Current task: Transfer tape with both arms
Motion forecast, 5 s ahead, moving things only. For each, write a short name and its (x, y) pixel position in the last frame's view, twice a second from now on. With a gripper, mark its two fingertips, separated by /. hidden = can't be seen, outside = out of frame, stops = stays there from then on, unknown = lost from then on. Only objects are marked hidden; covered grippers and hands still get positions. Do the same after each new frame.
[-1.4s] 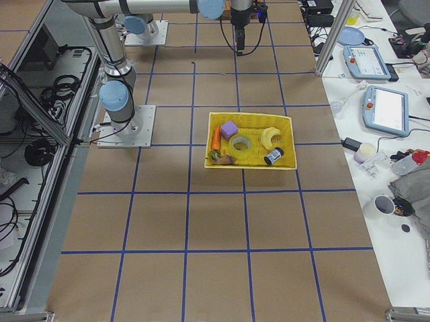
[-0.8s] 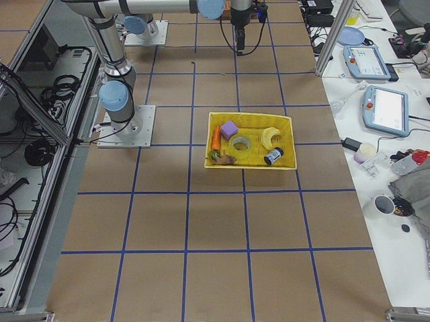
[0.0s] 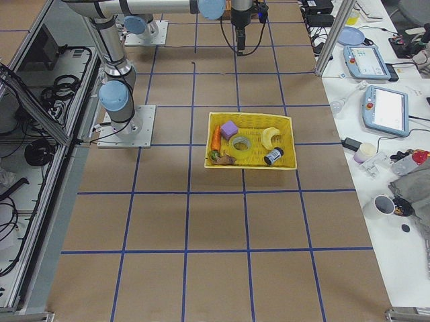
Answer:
left gripper: (240, 56)/(240, 52) (240, 56)/(240, 52) (240, 56)/(240, 52) (240, 56)/(240, 52) (240, 56)/(240, 52) (245, 81)/(246, 77) (252, 111)/(253, 107) (255, 136)/(257, 131) (251, 148)/(251, 141) (247, 158)/(245, 151) (250, 154)/(248, 148)

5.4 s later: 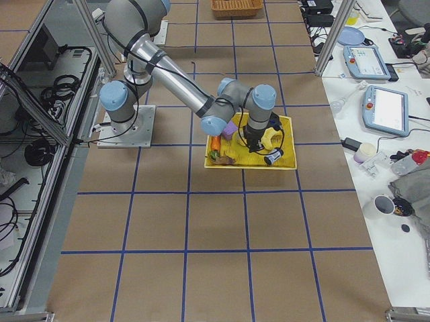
yellow tape roll: (244, 140) (256, 108) (258, 94) (260, 81) (261, 70) stops
left gripper: (253, 150)/(251, 146) (265, 117)/(263, 113) (265, 101)/(263, 97) (264, 88)/(263, 84) (263, 77)/(262, 72) (262, 77)/(261, 71) (255, 67)/(254, 62) (247, 57)/(247, 53) (242, 50)/(242, 46) stops

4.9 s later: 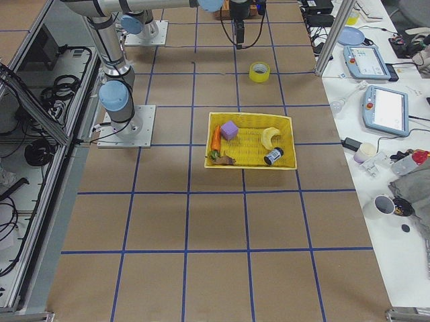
yellow tape roll: (259, 72) (259, 72) (259, 72) (259, 72) (259, 72) (259, 72) (259, 67) (259, 62) hidden hidden hidden

